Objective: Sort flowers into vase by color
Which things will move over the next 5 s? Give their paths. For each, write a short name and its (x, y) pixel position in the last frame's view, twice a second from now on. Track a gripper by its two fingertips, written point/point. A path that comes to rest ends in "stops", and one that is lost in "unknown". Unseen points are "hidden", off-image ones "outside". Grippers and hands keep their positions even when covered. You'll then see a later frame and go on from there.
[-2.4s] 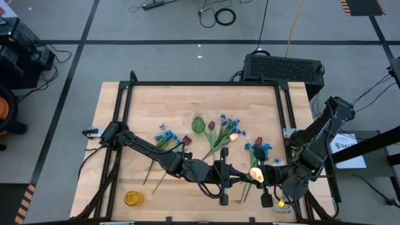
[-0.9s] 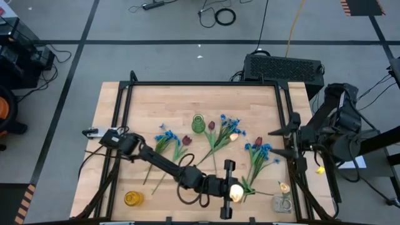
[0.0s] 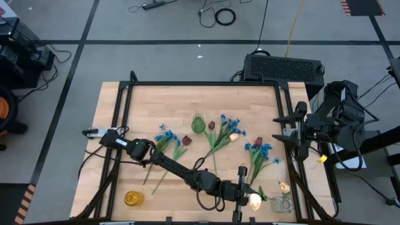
cream tulip: (259, 199) (252, 196) (256, 186) (257, 184) (258, 183) (258, 182) (259, 181) (268, 164) (278, 155) (287, 148) (295, 147)
robot's left gripper: (265, 201)/(265, 202) (262, 198)/(262, 199) (265, 188)/(265, 188) (266, 186)/(266, 187) (266, 185)/(266, 186) (266, 183)/(266, 184) (267, 183)/(267, 184) (259, 176)/(264, 191) (247, 180)/(254, 195) (241, 182)/(249, 196) (265, 157)/(270, 171)
robot's right gripper: (272, 136)/(272, 121) (275, 157)/(271, 145) (269, 176)/(265, 165) (270, 186)/(265, 175) (265, 186)/(262, 177) (266, 189)/(262, 181) (262, 184)/(262, 183) (267, 172)/(267, 172) (280, 154)/(280, 154) (282, 154)/(282, 154) (288, 149)/(288, 148)

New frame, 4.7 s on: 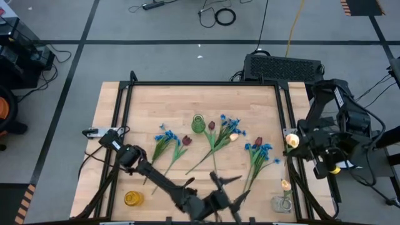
cream tulip: (290, 146) (297, 148) (301, 150) (293, 155) (289, 155) (288, 154) (286, 149) (285, 148) (283, 148) (285, 144) (287, 146)
robot's left gripper: (243, 174)/(251, 188) (268, 151)/(272, 166) (269, 154)/(272, 167) (271, 159)/(273, 173) (271, 157)/(273, 170) (272, 167)/(272, 168) (272, 172)/(272, 173) (271, 176)/(271, 177) (270, 179)/(270, 179) (265, 184)/(266, 197) (256, 190)/(259, 203)
robot's right gripper: (283, 153)/(283, 153) (289, 149)/(289, 149) (288, 156)/(287, 156) (278, 162)/(278, 162) (274, 160)/(274, 160) (274, 160)/(274, 159) (275, 162)/(274, 158) (277, 159)/(275, 152) (276, 156)/(276, 155) (280, 152)/(280, 152) (284, 156)/(284, 156)

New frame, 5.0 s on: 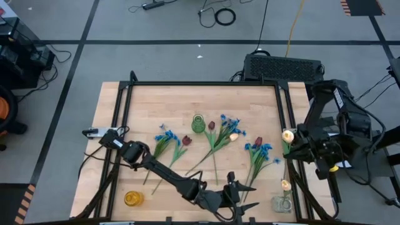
cream tulip: (287, 146) (290, 155) (298, 162) (308, 182) (310, 196) (307, 205) (303, 203) (298, 202) (289, 200) (284, 196) (283, 197)
robot's left gripper: (256, 190)/(259, 203) (251, 190)/(255, 203) (249, 189)/(253, 201) (249, 186)/(253, 198) stops
robot's right gripper: (284, 156)/(284, 156) (288, 164)/(288, 164) (296, 170)/(296, 170) (302, 187)/(302, 187) (302, 200)/(302, 199) (298, 206)/(298, 205) (294, 202)/(294, 202) (291, 200)/(291, 199) (291, 200)/(289, 194) (289, 193)/(285, 181) (298, 202)/(289, 186)

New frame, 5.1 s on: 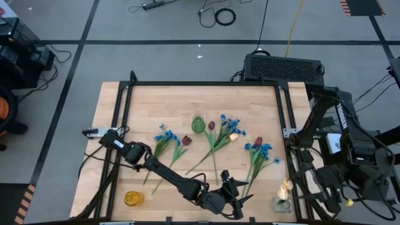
robot's left gripper: (249, 183)/(253, 195) (253, 188)/(256, 200) (241, 175)/(245, 187) (234, 152)/(238, 163) (219, 155)/(221, 166) (207, 154)/(210, 164) (205, 159)/(207, 168) (198, 159)/(201, 168) (202, 163)/(204, 170) (216, 158)/(219, 166) (205, 159)/(209, 166)
robot's right gripper: (294, 197)/(286, 180) (279, 165)/(276, 148) (272, 121)/(276, 109) (261, 110)/(268, 102) (241, 135)/(245, 126) (232, 139)/(235, 130) (227, 137)/(230, 128) (227, 141)/(229, 132) stops

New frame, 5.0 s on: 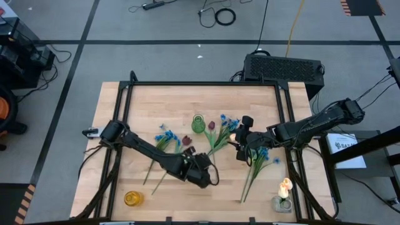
pale peach tulip: (219, 148) (219, 148) (221, 150) (223, 152) (225, 154) (226, 156) (227, 165) (229, 176) (229, 183) (230, 185) (234, 162)
dark red tulip: (212, 142) (212, 142) (213, 143) (213, 143) (213, 144) (211, 143) (208, 144) (206, 144) (205, 146) stops
robot's left gripper: (205, 159)/(209, 166) (200, 157)/(204, 163) (196, 161)/(199, 167) (197, 164)/(198, 168) (198, 167)/(198, 167) (196, 166)/(196, 166) (195, 173)/(195, 173) (194, 183)/(194, 183) (189, 189)/(189, 189) (184, 190)/(184, 190) (194, 169)/(194, 169)
robot's right gripper: (227, 141)/(229, 133) (227, 141)/(229, 132) (229, 142)/(230, 133) (229, 142)/(230, 133) (229, 142)/(230, 133) (229, 142)/(230, 133) (227, 139)/(229, 130) (228, 141)/(230, 132) (228, 141)/(230, 131) (223, 144)/(224, 134) (223, 152)/(220, 140)

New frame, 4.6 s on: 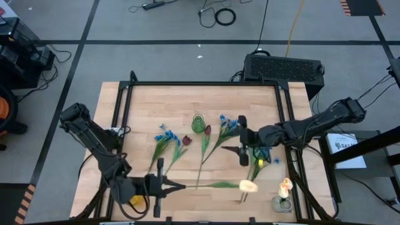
pale peach tulip: (231, 186) (234, 156) (242, 145) (244, 136) (258, 145) (262, 150) (263, 152) (270, 148) (286, 135) (300, 134) (302, 140)
robot's left gripper: (186, 187)/(186, 187) (196, 163)/(196, 163) (214, 156)/(214, 156) (227, 154)/(227, 154) (235, 158)/(235, 158) (235, 159)/(235, 159) (236, 161)/(236, 162) (235, 159)/(236, 165) (230, 165)/(231, 178) (227, 168)/(229, 181) (226, 170)/(228, 182)
robot's right gripper: (221, 147)/(221, 137) (224, 151)/(221, 139) (239, 143)/(235, 131) (257, 146)/(251, 134) (248, 165)/(242, 150) (250, 165)/(247, 157) (244, 164)/(244, 163) (251, 160)/(250, 160) (273, 147)/(273, 146) (285, 157)/(285, 157) (294, 155)/(294, 155)

